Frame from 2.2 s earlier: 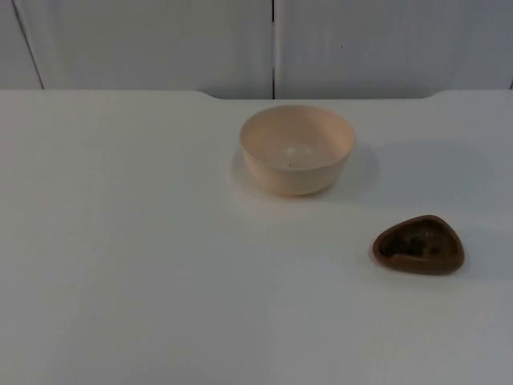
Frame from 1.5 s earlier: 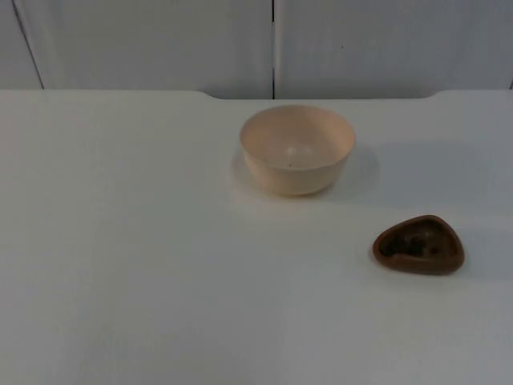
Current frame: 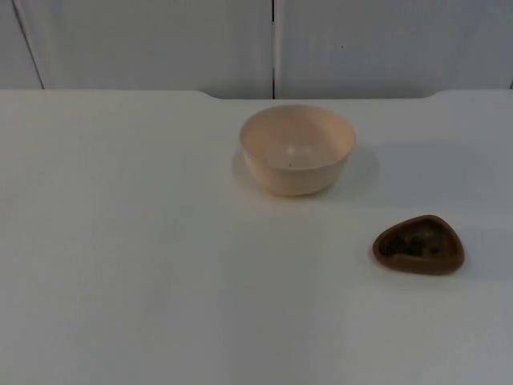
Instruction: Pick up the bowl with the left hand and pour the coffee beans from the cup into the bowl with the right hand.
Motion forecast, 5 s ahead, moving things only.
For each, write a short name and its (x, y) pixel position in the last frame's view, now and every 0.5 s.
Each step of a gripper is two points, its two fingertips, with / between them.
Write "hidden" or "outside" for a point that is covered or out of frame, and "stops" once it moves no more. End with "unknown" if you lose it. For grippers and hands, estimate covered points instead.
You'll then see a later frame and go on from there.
peach plastic bowl: (297, 149) (297, 149) (297, 149) (297, 149) (297, 149) (297, 149) (297, 149) (297, 149) (297, 149) (285, 142) (273, 136)
robot's left gripper: outside outside outside/(59, 21) (85, 51)/(162, 41) (132, 52)/(200, 42) (175, 80)/(235, 65) (198, 148)/(254, 122) (214, 171)/(265, 141) (225, 173)/(260, 149) (244, 159)/(245, 159) (238, 133)/(238, 132)

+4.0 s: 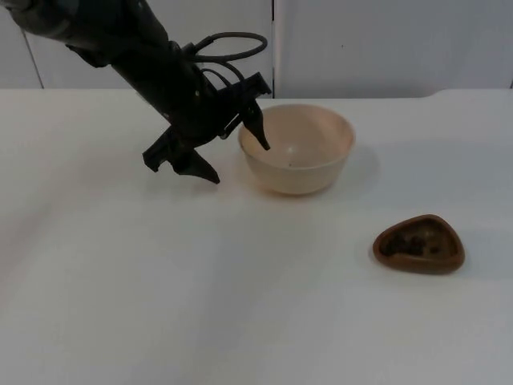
peach plastic bowl: (297, 149) (285, 142) (273, 136) (258, 151) (240, 198) (222, 245) (247, 260) (273, 274) (291, 282) (297, 282) (298, 280)
robot's left gripper: (225, 173)/(260, 149) (244, 159)/(245, 159) (238, 133)/(238, 132) (182, 137)/(183, 137) (137, 167)/(138, 167) (150, 229)/(151, 229) (210, 256)/(211, 256) (211, 256)/(212, 256) (219, 257)/(220, 257) stops

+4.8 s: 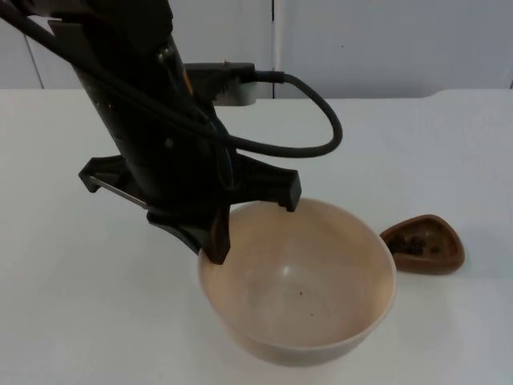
robot's right gripper: outside outside outside outside (507, 126)/outside (444, 178)/(509, 160) (430, 202)/(490, 184) (427, 235)/(479, 218) (420, 232)/(466, 217) (423, 234)/(468, 220) (427, 252)/(466, 241)

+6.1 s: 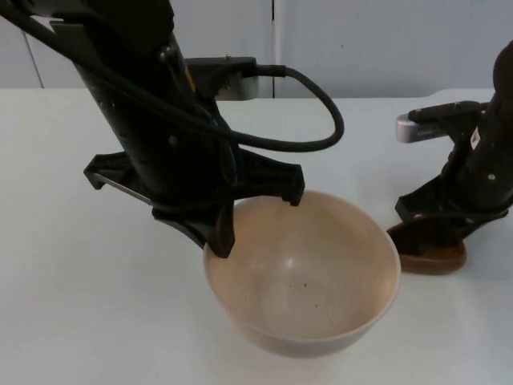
brown wooden cup: (422, 245) (460, 202) (499, 159) (511, 151) (511, 145) (453, 136) (408, 137) (395, 128) (389, 111) (391, 80) (400, 42)
coffee beans: (406, 246) (441, 207) (476, 167) (504, 162) (499, 152) (427, 146) (377, 152) (368, 149) (366, 139) (369, 115) (377, 82)
robot's right gripper: (441, 238)/(451, 236) (468, 190)/(477, 188) outside outside outside (483, 112)/(494, 109) (409, 121)/(419, 115) (402, 98)/(409, 88) (386, 68)/(392, 55) (395, 28)/(401, 13) outside

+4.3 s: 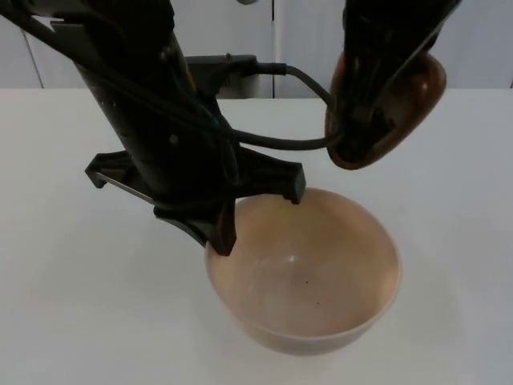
brown wooden cup: (382, 103) (403, 47) (396, 34) (388, 22) (395, 12) (377, 2) (374, 0) (375, 0) (373, 0) (370, 0) (368, 0)
coffee beans: (362, 136) (379, 85) (375, 77) (370, 70) (378, 61) (363, 54) (362, 51) (294, 302) (292, 302) stops
robot's right gripper: (380, 61)/(386, 48) (406, 5)/outside outside outside outside outside outside outside outside outside outside

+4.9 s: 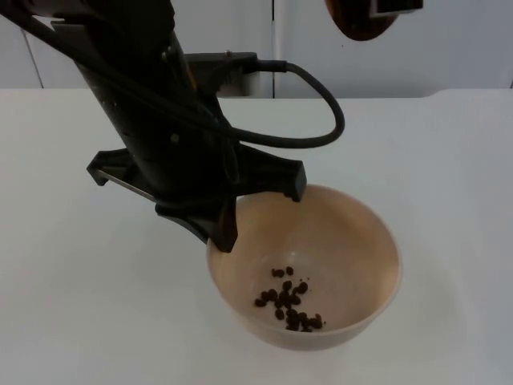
peach plastic bowl: (305, 266) (305, 266) (305, 266) (304, 266) (304, 265) (301, 263) (288, 250) (251, 232) (203, 228) (164, 238) (163, 237)
brown wooden cup: (370, 0) (360, 0) (382, 0) (398, 47) (421, 91) (436, 106) (436, 80) (394, 124) (360, 182) (359, 230) (357, 249)
coffee beans: (289, 302) (289, 302) (289, 302) (289, 302) (289, 301) (287, 299) (274, 284) (241, 266) (200, 261) (168, 270) (170, 268)
robot's left gripper: (228, 245)/(230, 245) (228, 245)/(230, 245) (228, 245)/(230, 245) (228, 244)/(229, 245) (227, 244)/(229, 244) (228, 242)/(229, 242) (218, 225)/(220, 225) (198, 226)/(199, 226) (127, 211)/(129, 211) (105, 242)/(106, 242) (105, 242)/(106, 242)
robot's right gripper: outside outside outside (381, 2)/outside (423, 55)/(428, 42) (443, 84)/(450, 76) (457, 54)/(467, 51) (400, 112)/(409, 110) (377, 175)/(386, 173) (380, 226)/(389, 224) (378, 242)/(386, 240)

